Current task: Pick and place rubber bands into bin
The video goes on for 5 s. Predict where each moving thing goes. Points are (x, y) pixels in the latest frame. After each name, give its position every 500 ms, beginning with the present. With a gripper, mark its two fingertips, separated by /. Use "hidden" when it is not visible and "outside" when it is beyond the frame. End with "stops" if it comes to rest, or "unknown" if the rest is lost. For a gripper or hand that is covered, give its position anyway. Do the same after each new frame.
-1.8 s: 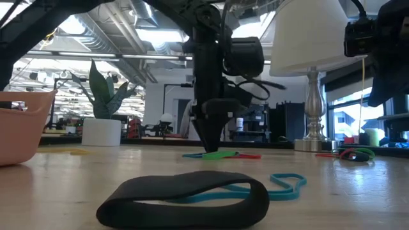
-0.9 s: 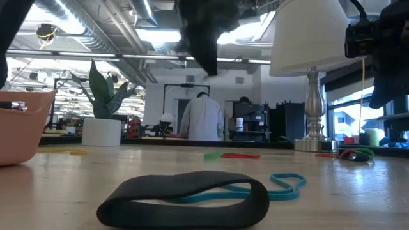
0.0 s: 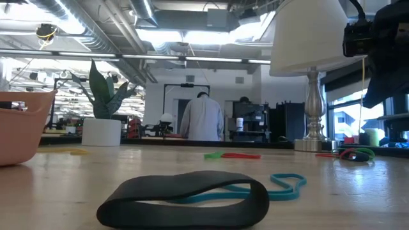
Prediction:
small black rubber band: (355, 157) (355, 157) (355, 157) (355, 157) (355, 157) (355, 157) (355, 157) (355, 157) (355, 157) (355, 134) (356, 112)
thin green rubber band: (359, 153) (359, 153) (359, 153) (359, 153) (359, 153) (359, 153) (359, 153) (359, 153) (357, 153) (346, 153) (336, 153)
thin red rubber band: (336, 154) (336, 154) (336, 154) (336, 154) (336, 154) (336, 154) (336, 154) (336, 154) (336, 154) (341, 155) (345, 156)
robot's left gripper: outside outside outside outside (82, 37)/(81, 36) (188, 54)/(188, 54) (188, 86)/(188, 86) stops
robot's right gripper: (367, 108)/(367, 108) (365, 105)/(365, 106) (360, 100)/(360, 100) (360, 99)/(360, 100) (349, 98)/(349, 99) (320, 86)/(320, 87) (366, 123)/(367, 123) (359, 149)/(375, 148) (346, 164)/(363, 162) (385, 136)/(386, 136) (371, 120)/(372, 120)

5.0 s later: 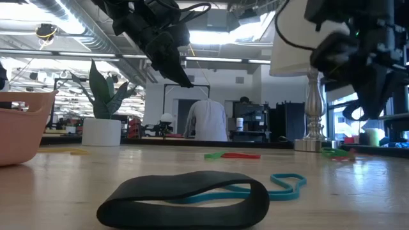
small black rubber band: (356, 112) (315, 103) (254, 58) (242, 15) (242, 12) (238, 13) (228, 20) hidden hidden hidden hidden
thin red rubber band: (345, 156) (355, 159) stops
robot's left gripper: (190, 85)/(190, 85) (197, 79)/(197, 79) (224, 40)/(224, 35) (233, 16)/outside (250, 10)/outside outside outside (174, 13)/(174, 12) outside outside outside
robot's right gripper: (371, 120)/(372, 120) (324, 113)/(325, 114) (252, 69)/(253, 69) (237, 26)/(237, 26) (241, 19)/(241, 19) (243, 17)/(242, 20) (249, 11)/(246, 31) (270, 47)/(267, 65) (274, 53)/(270, 68) (269, 56)/(267, 69) (268, 55)/(267, 69)

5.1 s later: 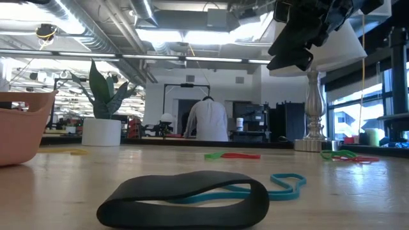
yellow rubber band: (61, 151) (61, 151) (61, 151) (61, 151) (61, 151) (61, 151) (62, 149) (73, 127) (93, 83) hidden hidden
robot's left gripper: outside outside (75, 62)/(75, 62) (72, 94)/(72, 94) (80, 122)/(77, 121) (69, 140)/(66, 142) (57, 154)/(55, 155) (73, 121)/(73, 121) (74, 42)/(74, 42) outside outside
robot's right gripper: (268, 55)/(267, 69) (265, 52)/(266, 67) (268, 61)/(271, 73) (307, 87)/(308, 88) (299, 86)/(299, 86) (299, 86)/(299, 86) (296, 86)/(296, 86) (301, 85)/(302, 87) (310, 86)/(310, 87) (309, 86)/(309, 87) (303, 80)/(303, 81)

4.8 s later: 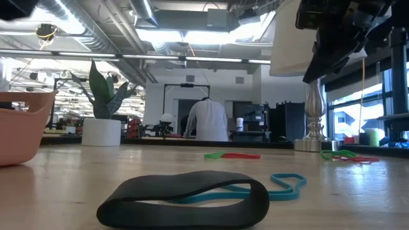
robot's left gripper: outside outside (9, 50)/(16, 45) (87, 52)/(87, 52) (95, 65)/(95, 65) (86, 67)/(86, 67) (89, 64)/(89, 64) (125, 39)/(124, 37) outside (192, 6)/outside (194, 4)/outside
robot's right gripper: (305, 82)/(305, 83) (303, 80)/(302, 81) (298, 75)/(298, 76) (273, 37)/(273, 38) (236, 73)/(236, 74) (283, 151)/(275, 150) (285, 200)/(281, 196) (267, 95)/(267, 95) (211, 9)/(211, 9) outside outside

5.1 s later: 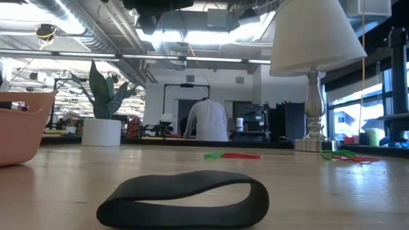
robot's left gripper: (194, 1)/(194, 0) (183, 24)/(183, 24) (123, 9)/(123, 9) (33, 10)/(33, 10) outside outside (4, 42)/(6, 36) (98, 63)/(98, 63) (134, 89)/(134, 89) (131, 57)/(131, 57) (121, 45)/(121, 45)
robot's right gripper: outside outside/(191, 6) (255, 37)/(257, 44) (351, 44)/(348, 54) (357, 24)/(352, 34) (364, 22)/(358, 33) (342, 32)/(337, 41) (307, 35)/(307, 35) (300, 49)/(300, 49) (355, 110)/(357, 110) (349, 159)/(364, 161)

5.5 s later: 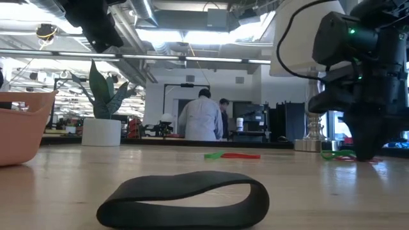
thin green rubber band: (338, 155) (357, 151) (348, 155) stops
thin red rubber band: (359, 159) (353, 134) (327, 88) (314, 68) (301, 49) (294, 27) (268, 33) hidden hidden hidden hidden
robot's left gripper: (121, 45)/(121, 44) (130, 37)/(130, 37) outside outside outside (279, 3)/(280, 2) (263, 6)/(263, 6) outside outside outside outside
robot's right gripper: (360, 167)/(365, 167) (361, 114)/(361, 114) (336, 53)/(336, 53) outside outside outside (296, 1)/(294, 13) (304, 25)/(302, 36) (309, 62)/(309, 74) (304, 52)/(304, 65) (305, 49)/(304, 63)

